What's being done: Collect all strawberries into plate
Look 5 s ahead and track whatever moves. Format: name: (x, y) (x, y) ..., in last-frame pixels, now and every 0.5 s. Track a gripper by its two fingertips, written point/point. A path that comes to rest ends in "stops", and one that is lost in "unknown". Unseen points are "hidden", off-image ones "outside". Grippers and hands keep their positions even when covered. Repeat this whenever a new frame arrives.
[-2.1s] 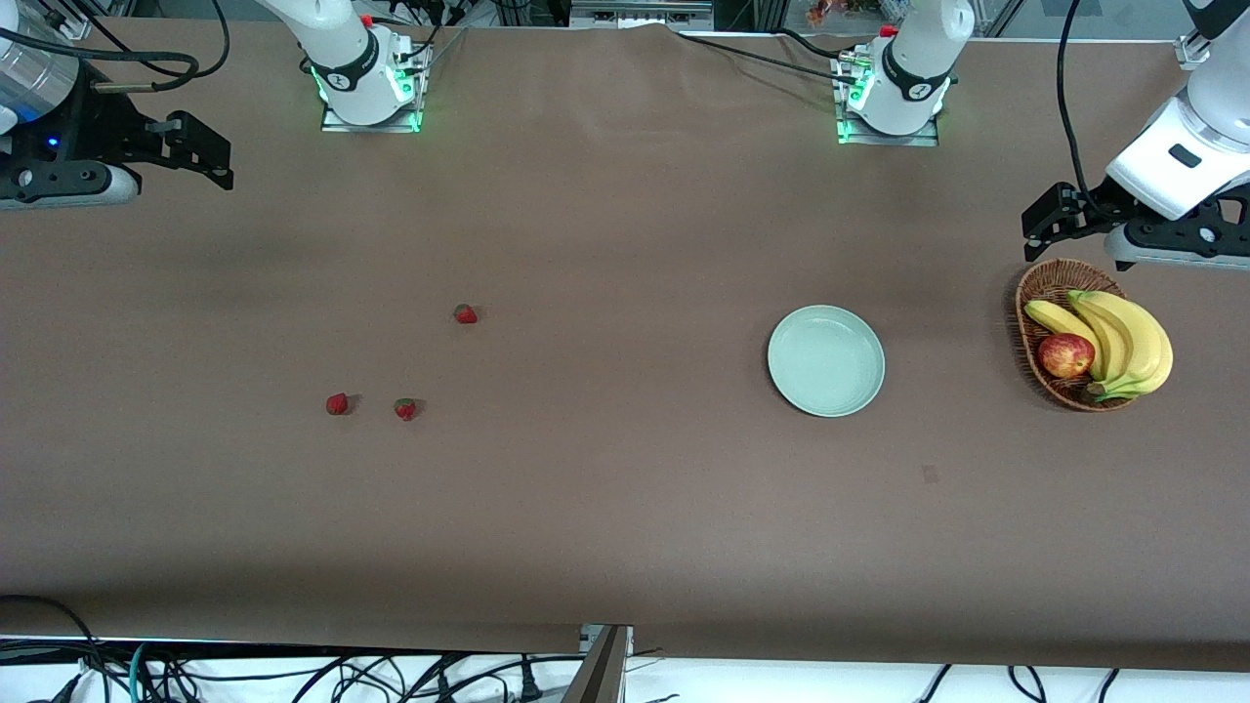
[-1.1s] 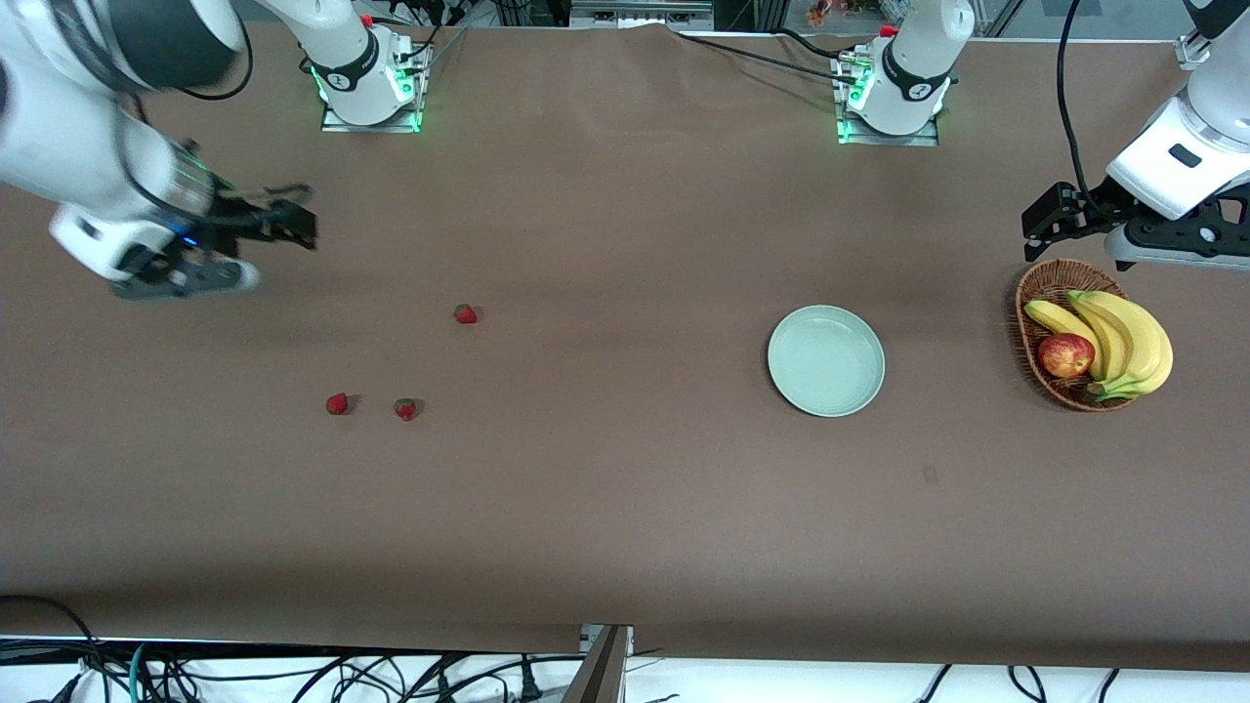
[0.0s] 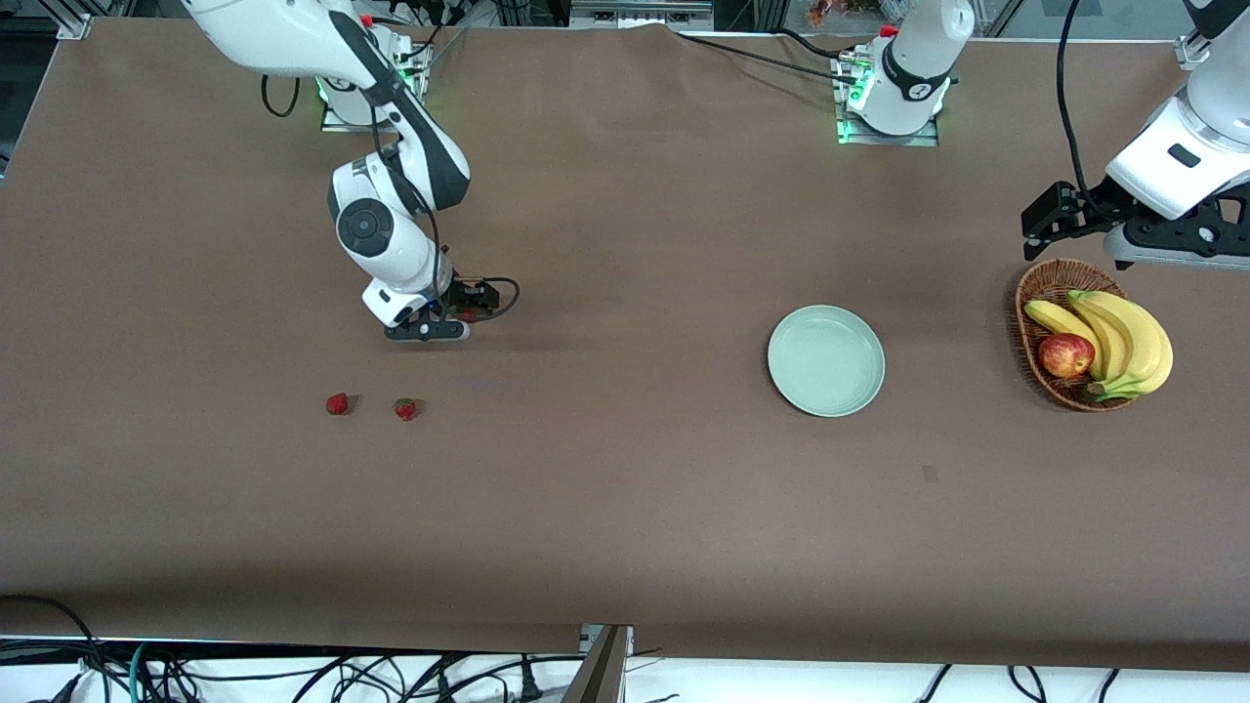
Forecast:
red strawberry: (465, 314) hidden hidden (614, 348) (715, 353) hidden hidden (695, 361) (695, 361) hidden hidden
robot's left gripper: (1029, 254)/(1112, 262) (1029, 253)/(1112, 261) (1031, 253)/(1114, 260) (1034, 252)/(1117, 258) (1033, 249)/(1117, 256) (1033, 249)/(1117, 256) (1031, 249)/(1114, 256) (1027, 247)/(1109, 254) (938, 279)/(1005, 292) (787, 337)/(846, 344) (725, 342)/(779, 345)
robot's right gripper: (439, 313)/(486, 312) (458, 317)/(486, 316) (473, 327)/(491, 328) (613, 349)/(631, 353) (727, 350)/(744, 354) (729, 349)/(746, 354) (685, 361)/(705, 365) (601, 357)/(656, 370) (434, 393)/(496, 392) (376, 410)/(431, 404) (379, 403)/(426, 398)

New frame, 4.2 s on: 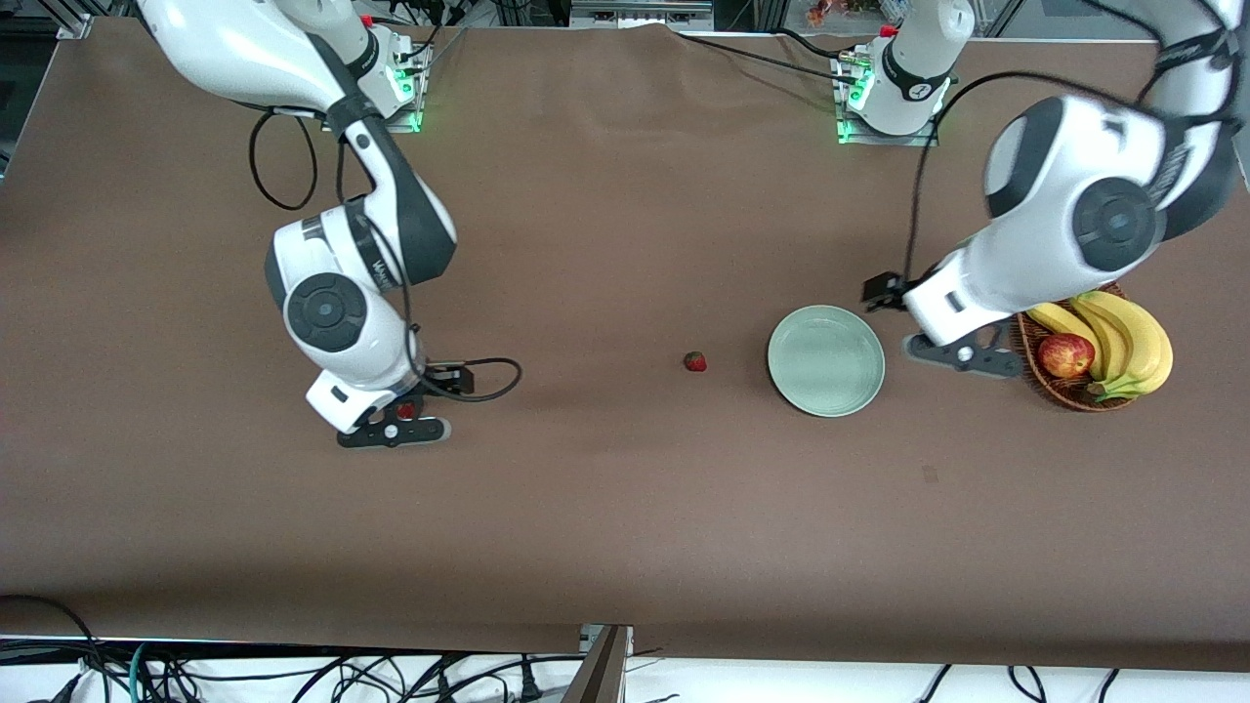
red strawberry: (695, 361) hidden hidden hidden hidden hidden hidden hidden (850, 367) (859, 374) (861, 375)
red strawberry: (406, 408) hidden hidden hidden hidden hidden hidden (627, 381) (722, 355) (713, 369) hidden
robot's left gripper: (868, 308)/(930, 320) (759, 344)/(815, 350) (693, 360)/(746, 359) (676, 369)/(725, 367) (679, 363)/(720, 361) (693, 359)/(710, 358) (768, 357)/(786, 360) (866, 371)/(881, 382) (847, 360)/(878, 387) (857, 354)/(897, 389) (861, 352)/(901, 387)
robot's right gripper: (392, 400)/(452, 396) (378, 402)/(431, 396) (384, 408)/(420, 404) (393, 412)/(411, 410) (400, 413)/(418, 411) (424, 410)/(442, 409) (470, 399)/(488, 400) (594, 378)/(611, 383) (733, 350)/(749, 355) (722, 365)/(738, 369) (679, 368)/(697, 372)

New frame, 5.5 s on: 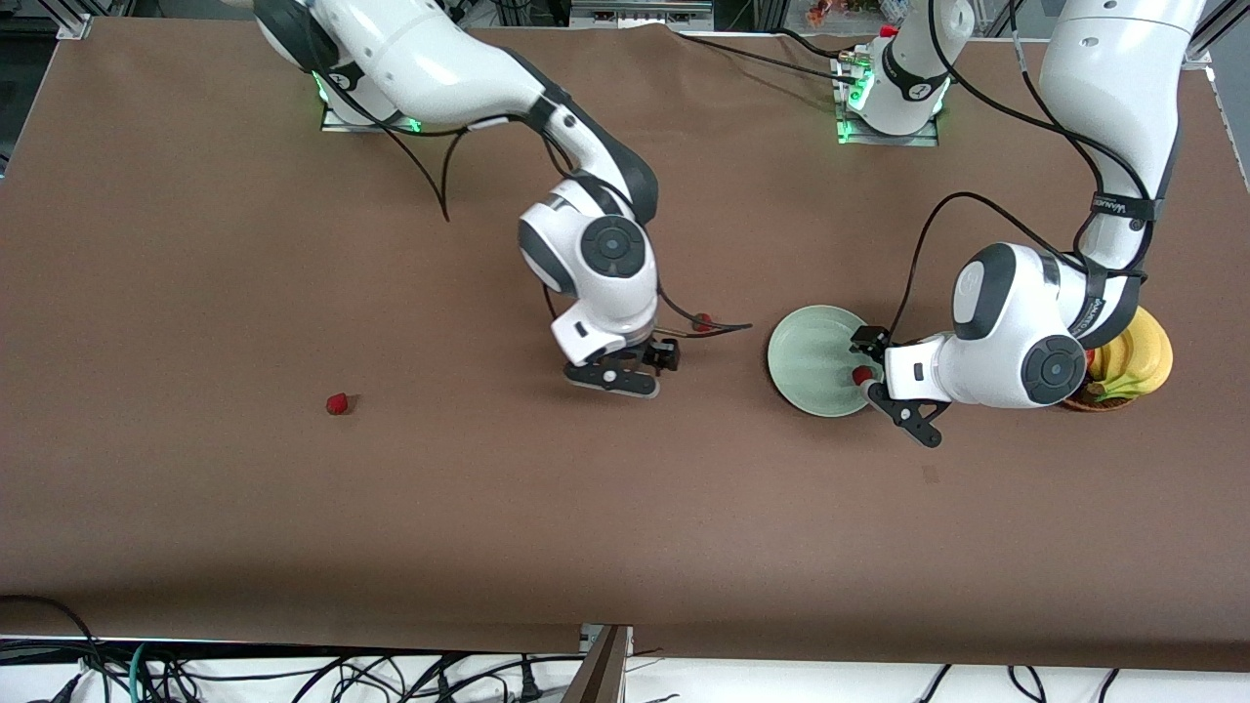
red strawberry: (703, 322) hidden hidden hidden hidden hidden hidden (842, 334) hidden (836, 328) hidden
robot's left gripper: (856, 347)/(896, 381) (763, 328)/(814, 343) (724, 320)/(776, 312) (699, 323)/(740, 312) (710, 320)/(725, 316) (742, 319)/(759, 317) (830, 346)/(845, 354) (825, 351)/(847, 365) (831, 337)/(876, 365) (872, 324)/(923, 350) (857, 318)/(914, 329)
robot's right gripper: (603, 361)/(656, 372) (458, 381)/(520, 385) (362, 408)/(422, 404) (342, 423)/(398, 416) (304, 426)/(358, 418) (318, 414)/(361, 407) (329, 411)/(347, 409) (380, 413)/(398, 410) (540, 396)/(558, 397) (665, 359)/(682, 362) (671, 354)/(702, 359)

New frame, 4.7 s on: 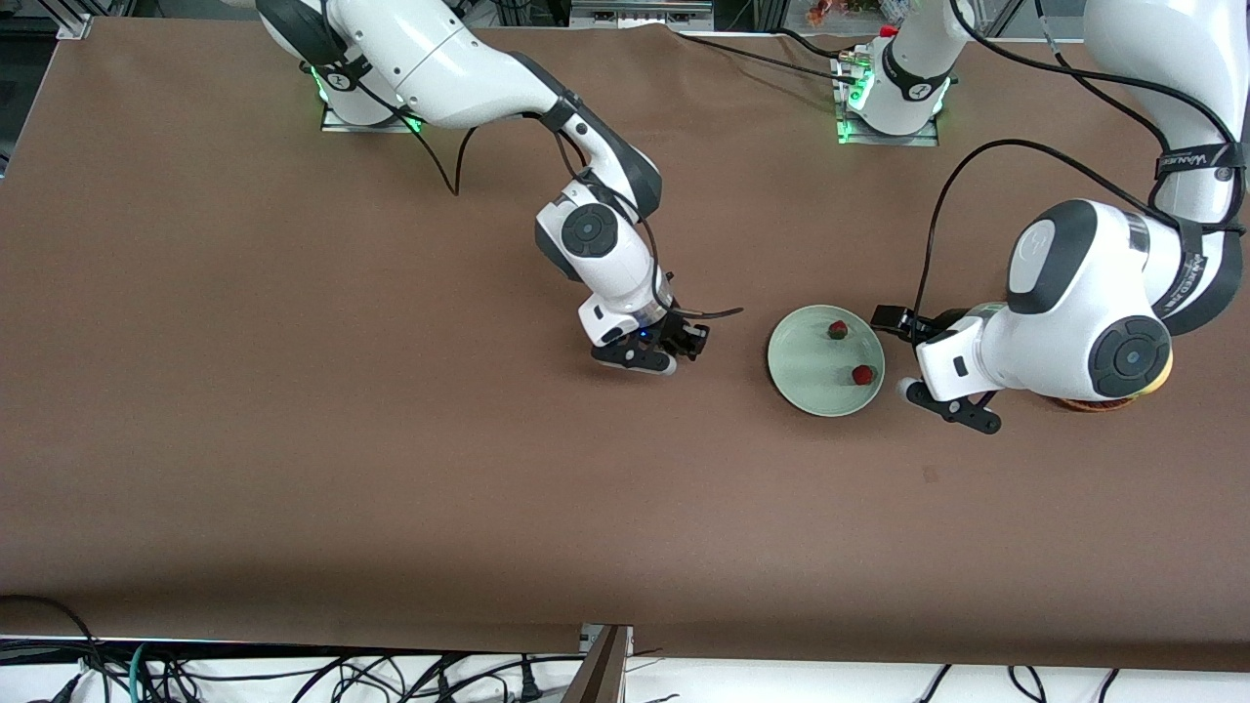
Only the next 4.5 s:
red strawberry: hidden hidden (719, 355) hidden hidden hidden hidden (814, 375) (819, 370) (824, 366)
robot's left gripper: (877, 322)/(930, 345) (831, 313)/(890, 319) (753, 327)/(809, 326) (706, 355)/(757, 358) (700, 354)/(741, 359) (720, 354)/(737, 356) (813, 364)/(836, 374) (809, 348)/(860, 373) (980, 343)/(1056, 361) (1024, 326)/(1109, 341)
robot's right gripper: (675, 354)/(692, 357) (661, 358)/(701, 365) (608, 364)/(661, 379) (458, 308)/(523, 325) (339, 274)/(410, 284) (222, 213)/(294, 213) (182, 212)/(257, 210) (162, 238)/(241, 237) (147, 236)/(228, 237) (138, 236)/(218, 237)

